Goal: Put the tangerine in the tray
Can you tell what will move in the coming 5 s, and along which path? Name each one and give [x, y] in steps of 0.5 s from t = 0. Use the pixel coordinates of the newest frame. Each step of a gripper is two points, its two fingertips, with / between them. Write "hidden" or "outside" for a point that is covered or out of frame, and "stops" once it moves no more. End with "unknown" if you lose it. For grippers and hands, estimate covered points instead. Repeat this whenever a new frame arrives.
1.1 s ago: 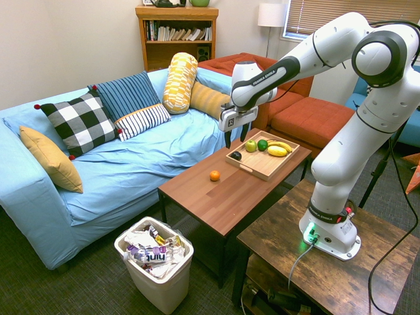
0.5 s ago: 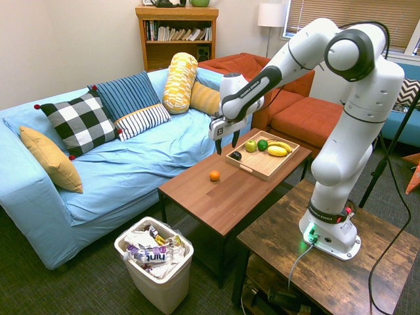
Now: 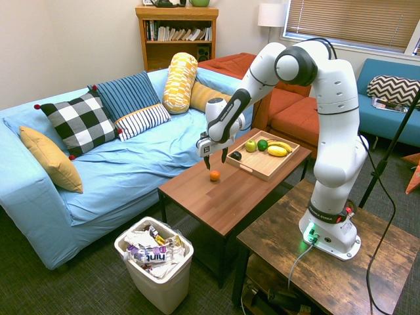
orange tangerine: [215, 176] [215, 176] [215, 176] [215, 176] [215, 173] [222, 146] [240, 148] [257, 151] [264, 155] [264, 158] [264, 160]
robot gripper: [209, 169]/[223, 163] [210, 177]/[224, 171] [209, 180]/[223, 174] [209, 180]/[220, 174] [210, 175]/[219, 171] [218, 148]/[227, 145] [236, 151]/[244, 147] [253, 153]/[262, 150] [259, 157]/[268, 154] [260, 161]/[268, 157] [259, 162]/[269, 159]

